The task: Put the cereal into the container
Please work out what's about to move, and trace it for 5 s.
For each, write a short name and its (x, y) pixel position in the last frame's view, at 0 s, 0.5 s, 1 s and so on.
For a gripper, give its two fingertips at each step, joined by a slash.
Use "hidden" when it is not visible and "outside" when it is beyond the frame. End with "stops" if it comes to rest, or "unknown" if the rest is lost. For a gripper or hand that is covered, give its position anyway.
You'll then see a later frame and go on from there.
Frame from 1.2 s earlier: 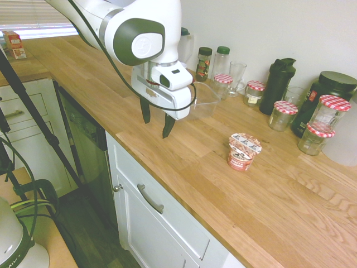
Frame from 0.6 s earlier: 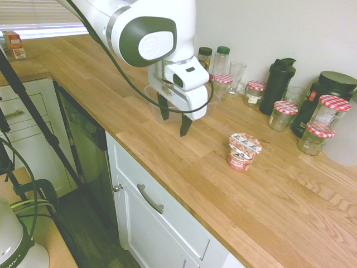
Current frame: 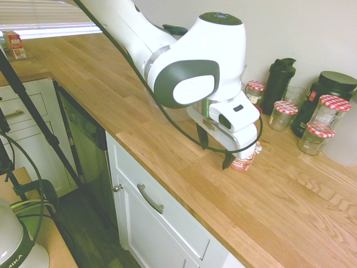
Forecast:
small cereal cup: (243, 152) (243, 152) (245, 152) (246, 151) (248, 151) (247, 151) (247, 140) (217, 102) (183, 79) (180, 85) (183, 95)
gripper: (225, 165)/(205, 146) (243, 163)/(221, 147) (254, 163)/(231, 148) (257, 160)/(234, 147) (259, 160)/(236, 147) (258, 159)/(235, 146) (258, 155)/(238, 143) (234, 111)/(213, 102) (185, 74)/(167, 70) (190, 89)/(174, 85) (193, 99)/(177, 94)

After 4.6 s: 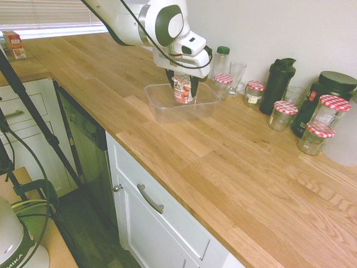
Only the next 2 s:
small cereal cup: (183, 88) (183, 97) (183, 100) (181, 103) (170, 103)
gripper: (192, 92)/(176, 87) (193, 101)/(177, 96) (193, 107)/(178, 102) (190, 109)/(173, 104) (171, 95)/(155, 87)

